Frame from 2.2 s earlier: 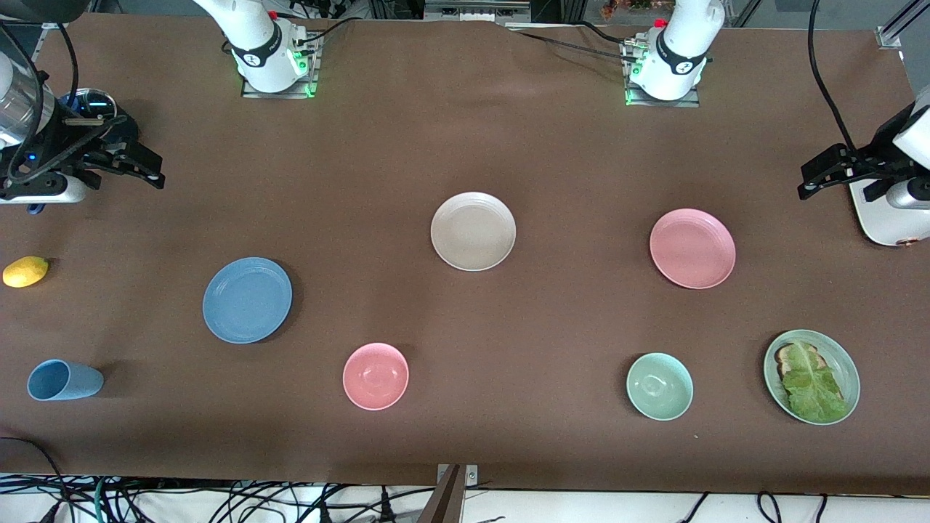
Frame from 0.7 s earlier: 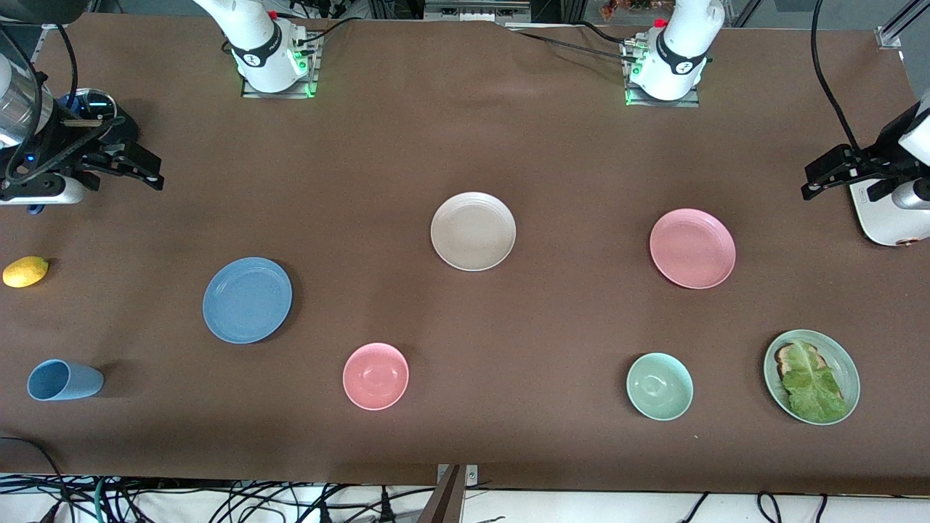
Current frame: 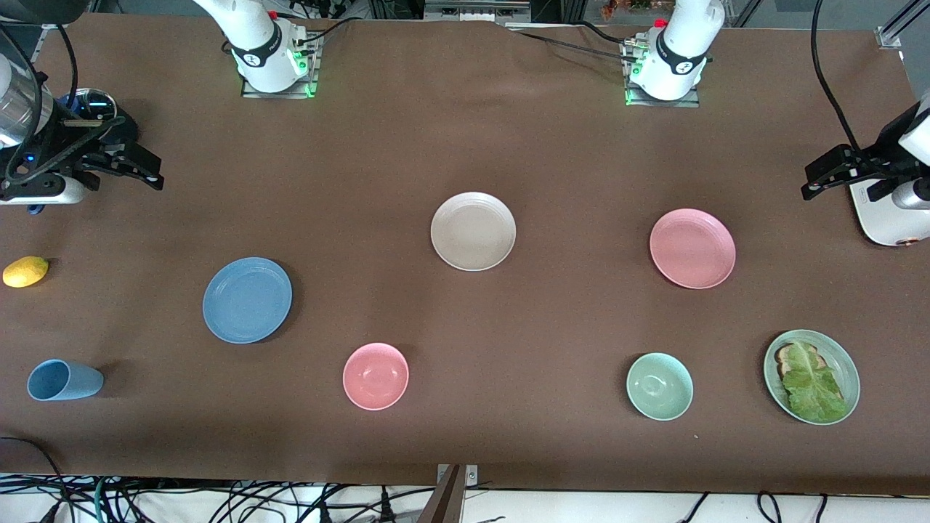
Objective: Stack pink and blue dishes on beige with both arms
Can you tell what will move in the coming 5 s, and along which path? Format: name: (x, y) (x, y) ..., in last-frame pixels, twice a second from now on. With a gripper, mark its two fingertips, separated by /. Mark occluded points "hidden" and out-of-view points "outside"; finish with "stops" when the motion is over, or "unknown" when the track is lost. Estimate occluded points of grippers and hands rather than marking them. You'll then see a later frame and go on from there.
robot's left gripper: (805, 194)/(867, 195) (808, 194)/(869, 195) (808, 194)/(869, 195) (808, 194)/(869, 195) (804, 194)/(865, 196) (801, 213)/(857, 221) (785, 233)/(833, 238) (763, 245)/(805, 248) (733, 257)/(771, 257) (717, 248)/(753, 247) (722, 247)/(753, 246)

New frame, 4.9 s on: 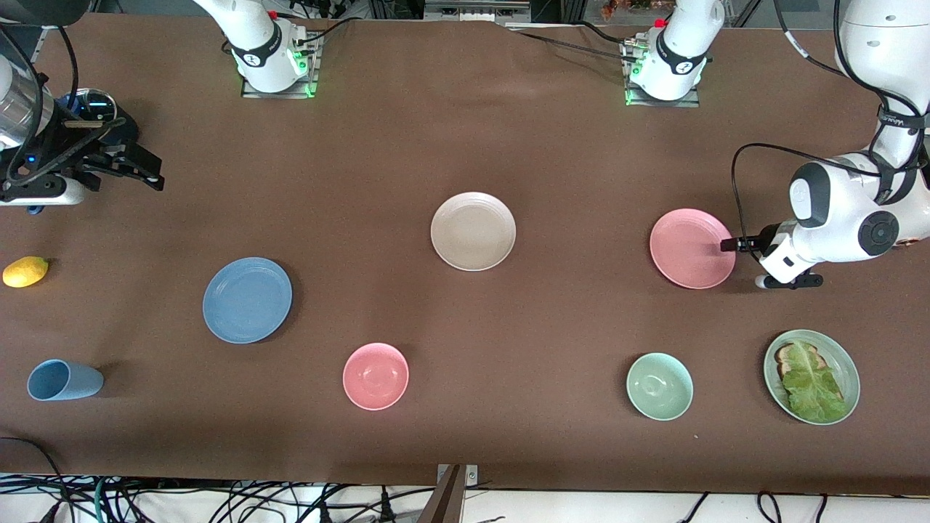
pink plate: (692, 248) (692, 248) (692, 250) (688, 255) (644, 246) (579, 230) (523, 219) (485, 212) (471, 205) (473, 213) (475, 226)
robot's left gripper: (723, 247)/(755, 246) (720, 248)/(749, 247) (726, 253)/(735, 253) (728, 256)/(730, 256) (715, 252)/(718, 252) (630, 232)/(632, 232) (559, 212)/(561, 212) (525, 205)/(527, 205) (508, 197)/(510, 197) (513, 206)/(515, 206) (511, 218)/(518, 217)
robot's right gripper: (101, 185)/(160, 184) (101, 185)/(159, 184) (102, 185)/(160, 184) (102, 185)/(160, 184) (102, 185)/(160, 184) (102, 185)/(160, 184) (101, 186)/(159, 186) (91, 188)/(149, 189) (96, 193)/(152, 194) (103, 197)/(158, 198) (127, 234)/(179, 234)

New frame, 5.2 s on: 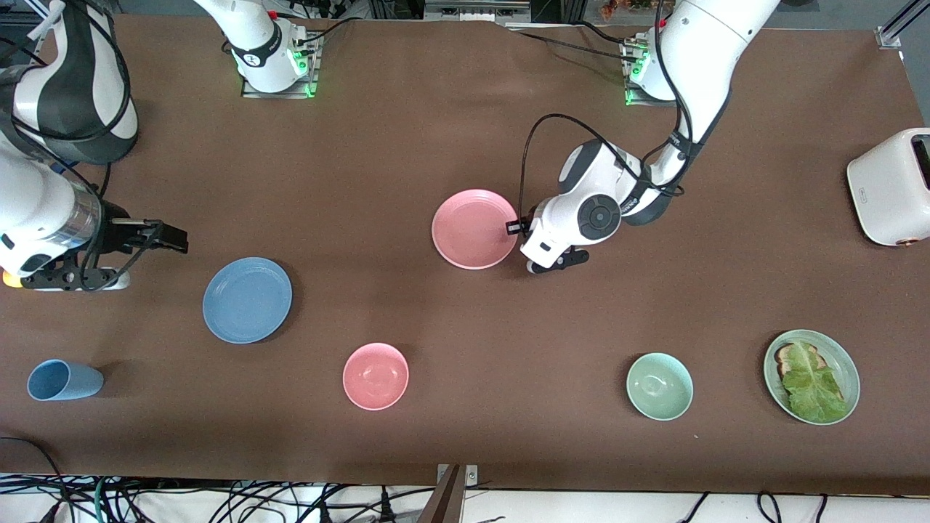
blue plate: (247, 299) (247, 299) (247, 299) (247, 299) (247, 299) (247, 299) (247, 299) (246, 293) (250, 289) (266, 283) (336, 271)
robot's left gripper: (514, 224)/(528, 221) (546, 247)/(583, 239) (640, 282)/(679, 269) (695, 294)/(734, 280) (735, 283)/(776, 266) (762, 267)/(807, 253) (813, 208)/(866, 204) (795, 182)/(854, 186) stops
robot's right gripper: (133, 246)/(183, 246) (140, 277)/(185, 274) (158, 291)/(194, 286) (175, 298)/(195, 294) (190, 296)/(208, 293) (195, 298)/(208, 296) (199, 298)/(209, 296) (203, 298)/(205, 297) (201, 296)/(203, 295) (212, 287)/(214, 287) (289, 274)/(290, 273)

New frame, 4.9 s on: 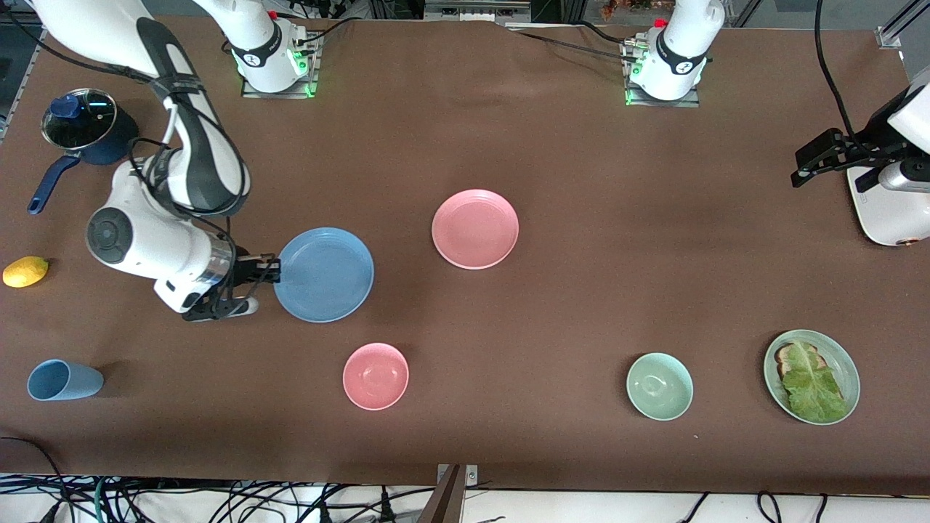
blue plate: (324, 275) (423, 249) (441, 240) (457, 232) (471, 225) stops
robot's right gripper: (276, 276)/(278, 276) (371, 245)/(374, 246) (432, 223)/(434, 224) (432, 220)/(434, 221) (426, 213)/(427, 213) (432, 209)/(434, 209) (424, 208)/(444, 213) (402, 218)/(442, 225) (312, 223)/(358, 224) (234, 212)/(282, 209) (145, 176)/(198, 172)

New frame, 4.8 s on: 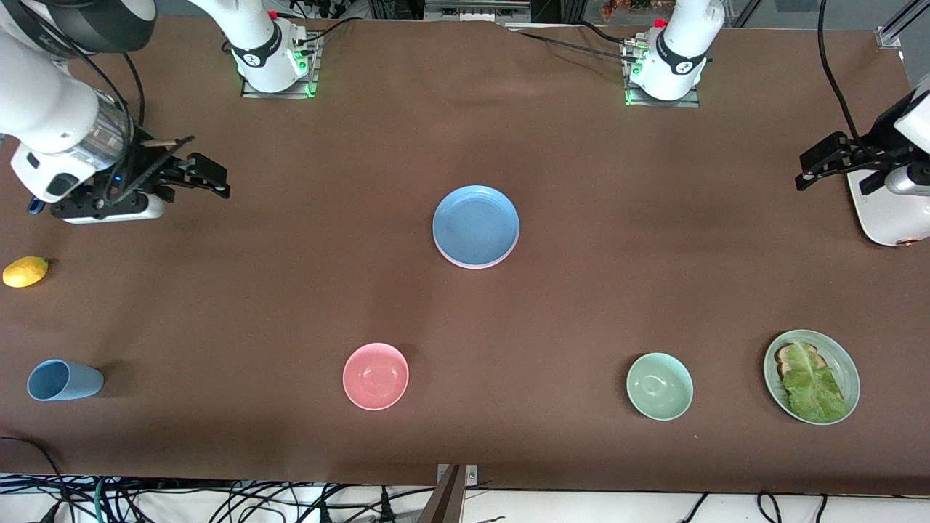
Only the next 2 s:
robot's right gripper: (176, 196)/(226, 192) (105, 167)/(161, 160) (100, 160)/(156, 153) (89, 159)/(147, 155) (86, 159)/(146, 155)

